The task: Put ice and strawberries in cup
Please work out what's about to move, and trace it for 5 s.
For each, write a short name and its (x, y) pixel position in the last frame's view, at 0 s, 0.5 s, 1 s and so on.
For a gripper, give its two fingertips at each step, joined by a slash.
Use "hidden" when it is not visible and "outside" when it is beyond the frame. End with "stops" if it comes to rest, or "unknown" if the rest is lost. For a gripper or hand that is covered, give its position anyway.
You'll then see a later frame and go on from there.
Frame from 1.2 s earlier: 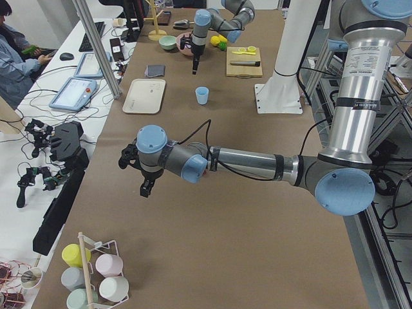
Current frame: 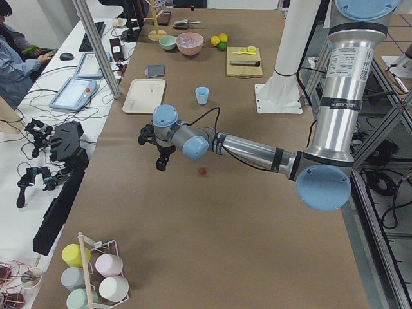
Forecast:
red strawberry: (202, 171) (202, 171) (202, 171) (203, 170) (204, 169) (204, 167) (197, 138) (192, 112) (196, 102) (200, 92) (203, 84)
left gripper: (159, 170)/(163, 171) (176, 174)/(179, 175) (191, 178)/(195, 179) (195, 176)/(198, 176) (198, 174)/(202, 173) (200, 170)/(205, 168) (194, 141)/(198, 139) (189, 115)/(192, 112) (193, 105)/(197, 103) (197, 95)/(201, 93) (200, 87)/(204, 85)

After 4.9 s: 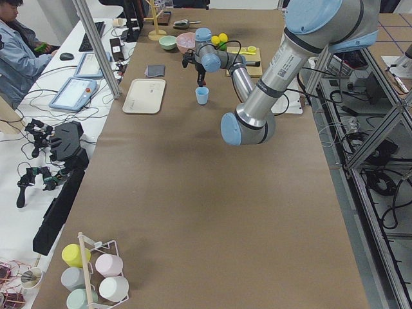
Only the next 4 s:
red strawberry: (203, 84) (203, 89) (203, 92) hidden hidden hidden (202, 94) stops
left gripper: (200, 86)/(204, 84) (200, 90)/(204, 89) (196, 96)/(200, 95) (186, 106)/(189, 106) (175, 129)/(178, 130) (163, 169)/(167, 170) (154, 201)/(158, 202) (153, 208)/(157, 209) (152, 216)/(157, 217)

